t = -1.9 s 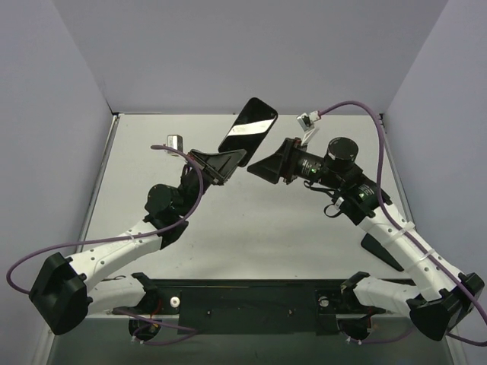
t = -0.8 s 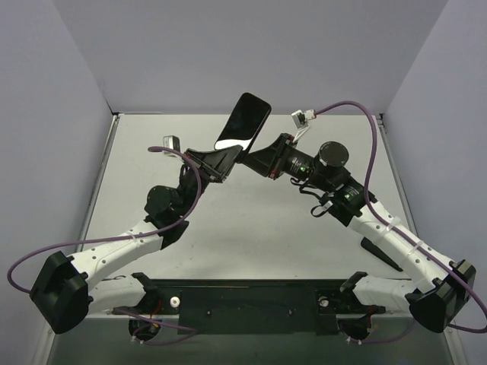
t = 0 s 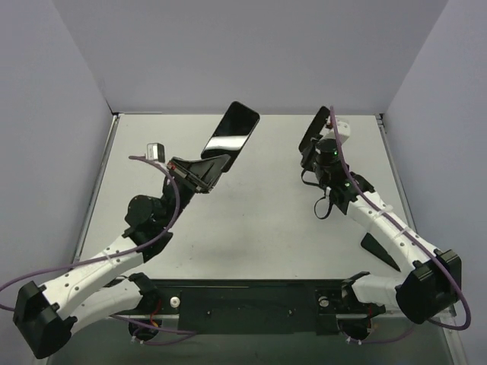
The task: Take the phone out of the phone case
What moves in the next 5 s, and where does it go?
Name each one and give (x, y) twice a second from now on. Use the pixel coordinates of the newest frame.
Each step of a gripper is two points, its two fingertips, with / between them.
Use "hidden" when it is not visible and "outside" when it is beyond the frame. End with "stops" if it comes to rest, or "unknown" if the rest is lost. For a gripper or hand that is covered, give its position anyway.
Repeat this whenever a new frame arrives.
black phone: (231, 137) (197, 147) (170, 162) (162, 142) (162, 140) (162, 142) (162, 143) (162, 143) hidden hidden hidden
black phone case: (314, 130) (299, 171) (292, 181) (293, 181) (292, 182) (288, 184) (285, 185) (285, 184) (305, 173) (341, 156) (350, 158)
robot's left gripper: (229, 155)/(229, 155) (199, 160)/(200, 159) (172, 173)/(172, 172) (166, 147)/(165, 146) (166, 145)/(166, 144) (167, 150)/(165, 139) (165, 158)/(165, 139) (163, 170)/(165, 149) (199, 164)/(213, 148) (197, 139)/(216, 133) (190, 134)/(205, 128)
robot's right gripper: (305, 152)/(308, 153) (299, 192)/(301, 192) (293, 203)/(295, 203) (293, 202)/(296, 202) (293, 203)/(296, 203) (288, 206)/(291, 206) (286, 207)/(288, 207) (286, 205)/(288, 205) (300, 194)/(302, 195) (337, 168)/(339, 170) (342, 157)/(344, 161)

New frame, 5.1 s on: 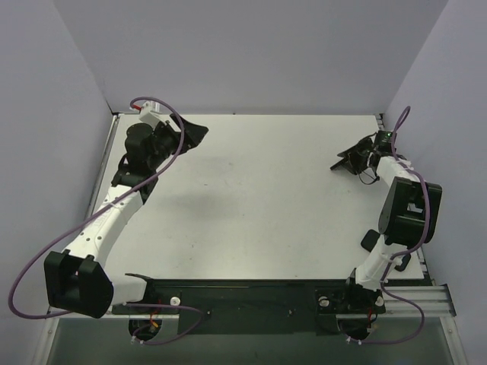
black phone in black case: (382, 251) (382, 251) (382, 251) (382, 251) (376, 250) (370, 249) (370, 248) stops
robot's left gripper: (192, 135)/(206, 128) (195, 134)/(208, 127) (201, 136)/(215, 130) stops
robot's right gripper: (339, 156)/(344, 165) (352, 167)/(366, 189) (401, 222)/(404, 251) (404, 240)/(410, 265) (394, 233)/(406, 257) (358, 200)/(378, 216) (384, 229)/(395, 254) (374, 236)/(387, 260) (373, 236)/(386, 259) (369, 236)/(372, 240) (377, 224)/(390, 250)

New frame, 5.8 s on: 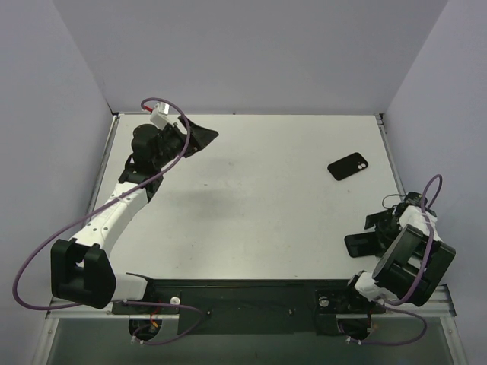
black phone in black case: (368, 243) (366, 238) (361, 232) (348, 221) (308, 193) (285, 173) (281, 170) (283, 170) (285, 174) (288, 177) (294, 177)
robot's left gripper: (204, 139)/(217, 133) (201, 138)/(213, 131) (201, 137)/(212, 130) (214, 142)/(226, 137) (256, 167)/(266, 169) (266, 175)/(276, 179) (272, 180)/(274, 181) (276, 180)/(276, 181) (280, 188)/(279, 190) (275, 184)/(276, 189) (259, 161)/(266, 171)
robot's right gripper: (367, 230)/(377, 255) (363, 228)/(375, 251) (361, 228)/(372, 245) (350, 209)/(363, 226) (299, 181)/(315, 191) (278, 164)/(293, 175) (275, 164)/(291, 174) (298, 170)/(316, 174) (289, 168)/(295, 168) (283, 170)/(284, 169) (291, 166)/(292, 166)

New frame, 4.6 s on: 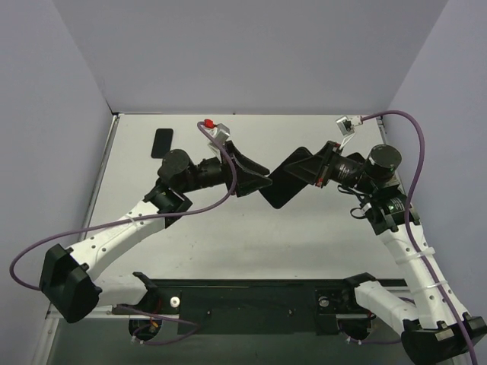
black phone in black case: (288, 178) (297, 177) (300, 177) (297, 166) (275, 161) (270, 164) (267, 163) (263, 155) (257, 154) (252, 154) (248, 154)
robot's left gripper: (269, 171)/(272, 180) (262, 166)/(268, 175) (270, 172)/(272, 183) (238, 162)/(244, 167) (240, 170)/(241, 173) (240, 170)/(240, 172) (239, 168)/(239, 168) (235, 162)/(233, 163) (229, 163)/(227, 165) (226, 162)/(224, 162) (220, 166)/(217, 167)
robot's right gripper: (285, 167)/(286, 167) (294, 166)/(295, 165) (299, 166)/(300, 165) (296, 154)/(297, 154) (275, 145)/(275, 146) (268, 150)/(268, 150) (265, 150)/(265, 150) (261, 138)/(259, 138) (256, 140)/(254, 141) (251, 139)/(249, 140) (246, 142)/(244, 144)

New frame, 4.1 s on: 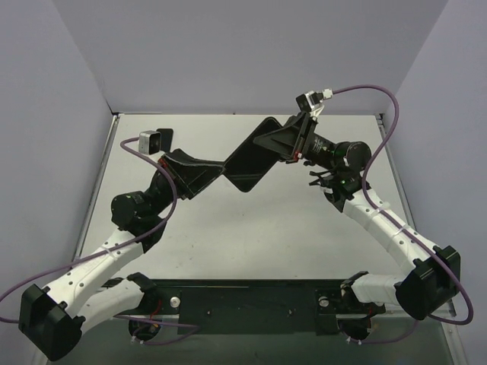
black phone in black case: (255, 154) (251, 154) (247, 154) (255, 148) (274, 147) (271, 149) (271, 151) (273, 151) (272, 151) (268, 150) (264, 146)
robot's left gripper: (228, 163)/(226, 164) (224, 164)/(222, 164) (219, 165)/(216, 165) (223, 162)/(223, 162) (233, 174)/(230, 178) (249, 171)/(246, 179) (254, 173)/(253, 176) (256, 173)/(255, 176) (259, 175)/(258, 177) (252, 176)/(253, 181) (247, 166)/(248, 172)
robot's right gripper: (254, 140)/(251, 141) (249, 140)/(247, 142) (246, 141)/(244, 143) (254, 126)/(250, 128) (277, 131)/(276, 132) (270, 135)/(270, 136) (271, 136)/(272, 137) (274, 136)/(275, 137) (276, 135)/(277, 136) (267, 134)/(266, 136) (264, 130)/(262, 133)

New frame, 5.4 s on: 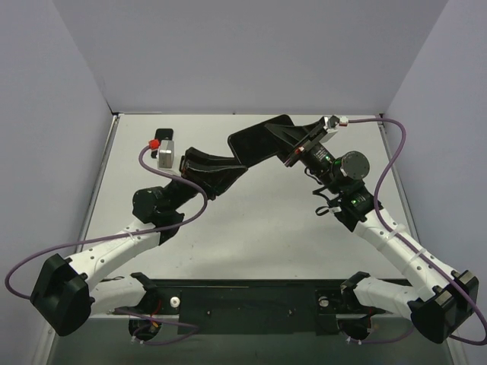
black phone in black case: (263, 141) (266, 136) (266, 133) (266, 146) (261, 150) (265, 154) (271, 157) (280, 159) (279, 158) (279, 156) (280, 152)
robot's left gripper: (245, 159)/(246, 164) (246, 155)/(247, 157) (240, 147)/(240, 147) (242, 158)/(243, 157) (237, 161)/(238, 160) (234, 151)/(233, 151) (238, 162)/(239, 161) (222, 175)/(230, 178) (240, 172)/(237, 174) (247, 175)/(242, 178) (252, 177)/(247, 180)
robot's right gripper: (265, 126)/(263, 129) (269, 122)/(267, 125) (264, 129)/(263, 131) (261, 145)/(262, 145) (258, 151)/(258, 151) (249, 143)/(248, 144) (256, 154)/(256, 154) (277, 157)/(278, 157) (277, 156)/(277, 157) (275, 154)/(276, 155) (277, 149)/(277, 150)

